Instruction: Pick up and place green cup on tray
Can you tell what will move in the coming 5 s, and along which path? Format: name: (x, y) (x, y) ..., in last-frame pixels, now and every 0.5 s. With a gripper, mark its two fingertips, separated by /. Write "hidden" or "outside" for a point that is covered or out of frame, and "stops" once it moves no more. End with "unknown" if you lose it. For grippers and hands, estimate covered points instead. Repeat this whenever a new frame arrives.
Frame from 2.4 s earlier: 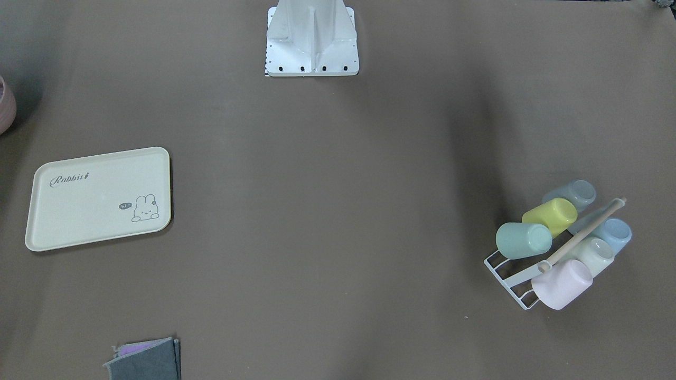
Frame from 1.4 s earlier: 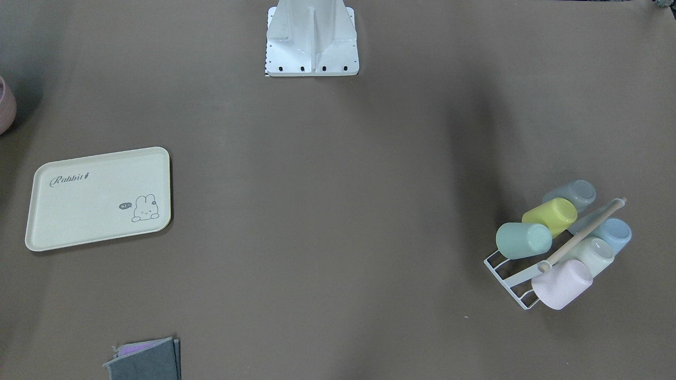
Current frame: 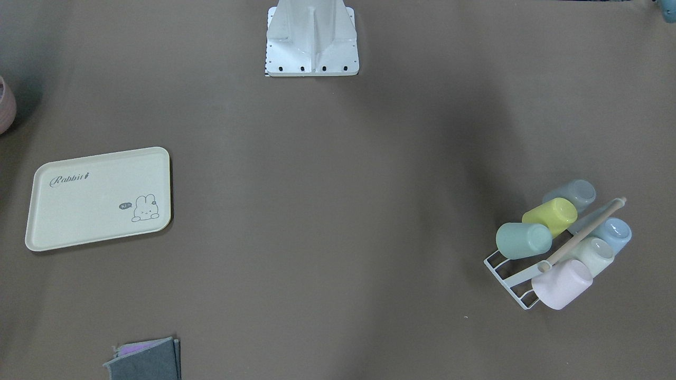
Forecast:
white rabbit tray: (99, 198) (99, 198) (99, 198) (99, 198) (99, 198) (99, 198) (99, 198) (99, 198) (99, 198) (104, 198) (117, 198)
robot's left gripper: outside outside/(639, 151) (634, 185)/(587, 166) (589, 208)/(562, 184) (549, 216)/(543, 190) (529, 226)/(541, 196) (525, 237)/(544, 206) (522, 251)/(543, 220) (521, 259)/(542, 229) (516, 262)/(537, 232) (511, 263)/(533, 233)
robot's right gripper: outside outside outside outside outside outside (22, 188)/outside (44, 193)/(4, 197) (48, 199)/(16, 201) (44, 199)/(36, 199) (50, 195)/(48, 195)

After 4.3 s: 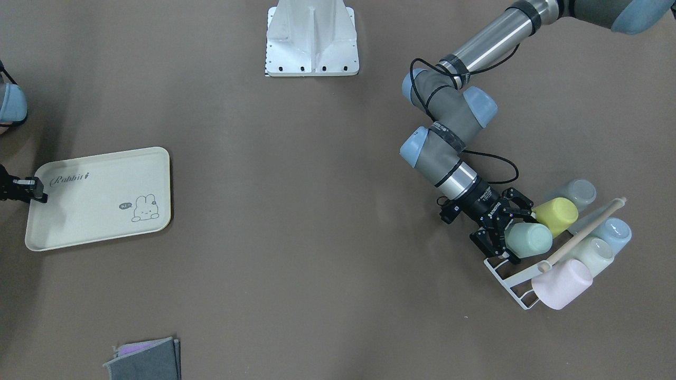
white rabbit tray: (99, 198) (112, 198) (143, 199) (213, 200) (260, 193) (296, 181) (326, 169) (321, 158) (315, 154) (310, 158) (307, 159)
green cup: (524, 240) (524, 240) (524, 241) (524, 242) (524, 242) (525, 242) (526, 243) (530, 244) (534, 240) (540, 233) (540, 223)
robot's left gripper: (519, 261)/(540, 231) (512, 263)/(534, 233) (510, 263)/(532, 233) (510, 265)/(532, 236) (510, 265)/(531, 237) (515, 263)/(531, 242) (515, 263)/(531, 243) (514, 265)/(532, 245) (523, 259)/(541, 240) (525, 254)/(545, 235) (534, 243)/(557, 224)
robot's right gripper: (46, 199)/(32, 200) (46, 197)/(44, 197) (62, 190)/(60, 190) (133, 192)/(131, 192) (209, 192)/(207, 193) (245, 187)/(243, 188) (259, 164)/(258, 164) (255, 150)/(254, 151) (256, 150)/(254, 150) (248, 155)/(246, 156) (249, 163)/(223, 165)

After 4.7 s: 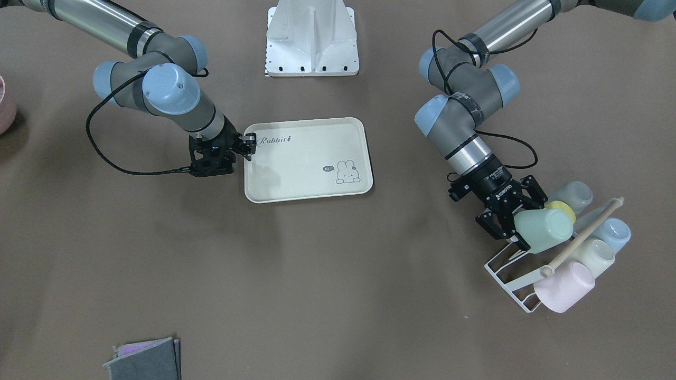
green cup: (543, 229) (538, 218) (534, 208) (518, 197) (462, 187) (406, 177) (354, 163) (304, 146) (297, 143) (304, 145) (304, 145)
robot's left gripper: (528, 249)/(549, 230) (538, 240)/(561, 221) (531, 228)/(555, 210) (493, 218)/(516, 206) (437, 209)/(452, 204) (387, 186)/(391, 181) (328, 167)/(323, 154) (289, 157)/(279, 138) (294, 155)/(284, 133) (300, 158)/(291, 136) (303, 159)/(294, 137)
robot's right gripper: (250, 159)/(237, 160) (237, 168)/(201, 168) (139, 185)/(99, 186) (18, 178)/outside outside outside outside outside stops

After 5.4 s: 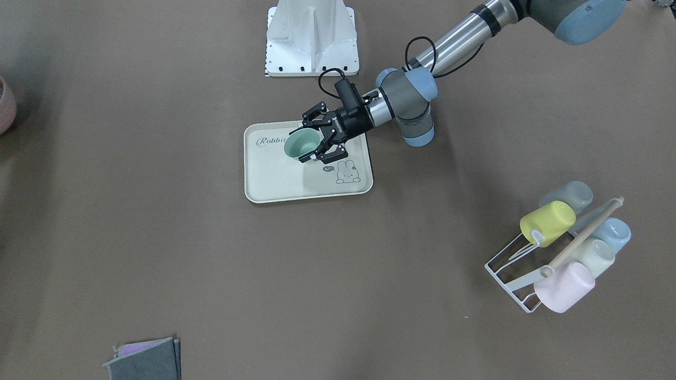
robot's left gripper: (299, 158)/(291, 136) (298, 159)/(291, 138) (299, 159)/(292, 139) (300, 160)/(292, 139) (307, 163)/(296, 134) (307, 157)/(297, 128) (306, 148)/(295, 119) (321, 172)/(303, 143) (405, 224)/(377, 203) (498, 245)/(459, 228) (614, 253)/(553, 233)

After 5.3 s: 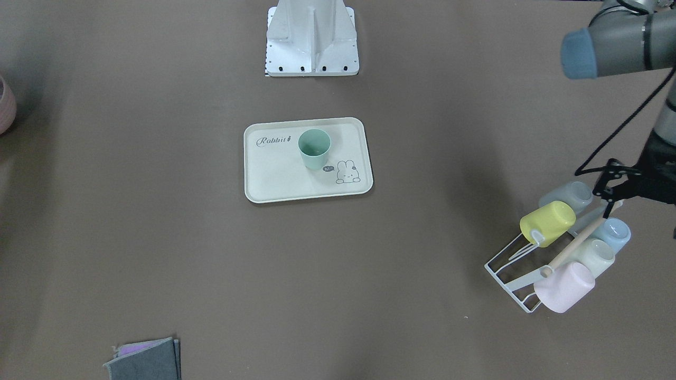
robot's left gripper: (670, 235)/(607, 216) outside/(668, 167) outside outside outside outside stops

